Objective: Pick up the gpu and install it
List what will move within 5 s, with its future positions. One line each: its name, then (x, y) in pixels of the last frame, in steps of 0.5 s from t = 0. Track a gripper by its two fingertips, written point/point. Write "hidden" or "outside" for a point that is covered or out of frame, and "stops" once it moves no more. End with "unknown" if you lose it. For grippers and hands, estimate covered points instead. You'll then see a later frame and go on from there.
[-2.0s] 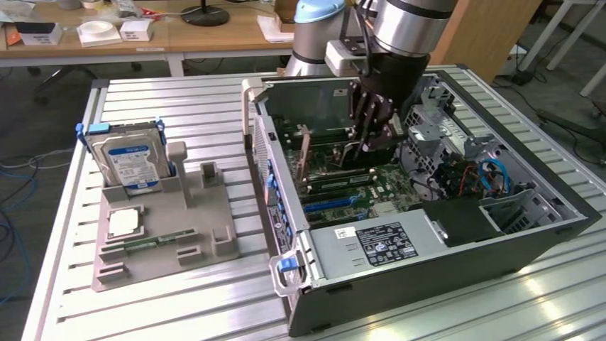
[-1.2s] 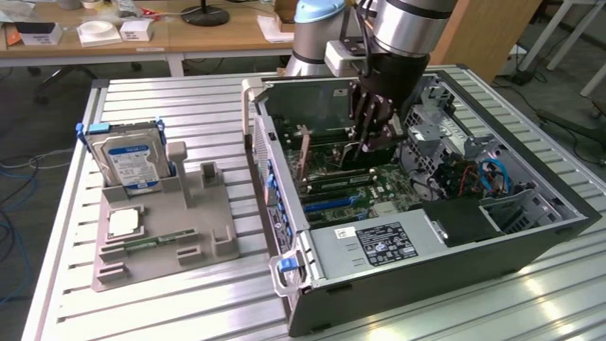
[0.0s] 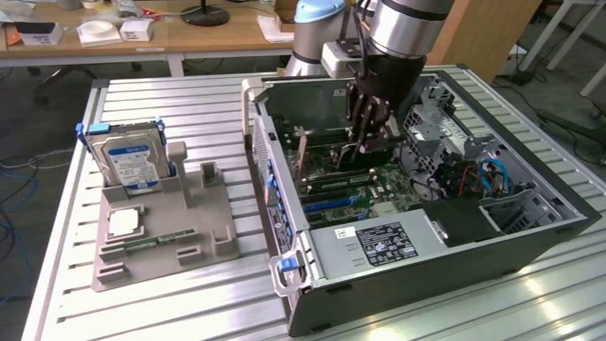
graphics card: (346, 158) (345, 159) (344, 161) (342, 163) (340, 166) (338, 169) (336, 171) (336, 175) (336, 179) (335, 183) (335, 186)
gripper: (353, 154)/(357, 161) (351, 155)/(355, 163) (351, 155)/(355, 163) (351, 157)/(355, 165) (349, 160)/(353, 168) (345, 164)/(349, 172) (344, 168)/(348, 176) (343, 172)/(347, 179) (342, 175)/(346, 182) (341, 178)/(345, 186) (340, 181)/(344, 189)

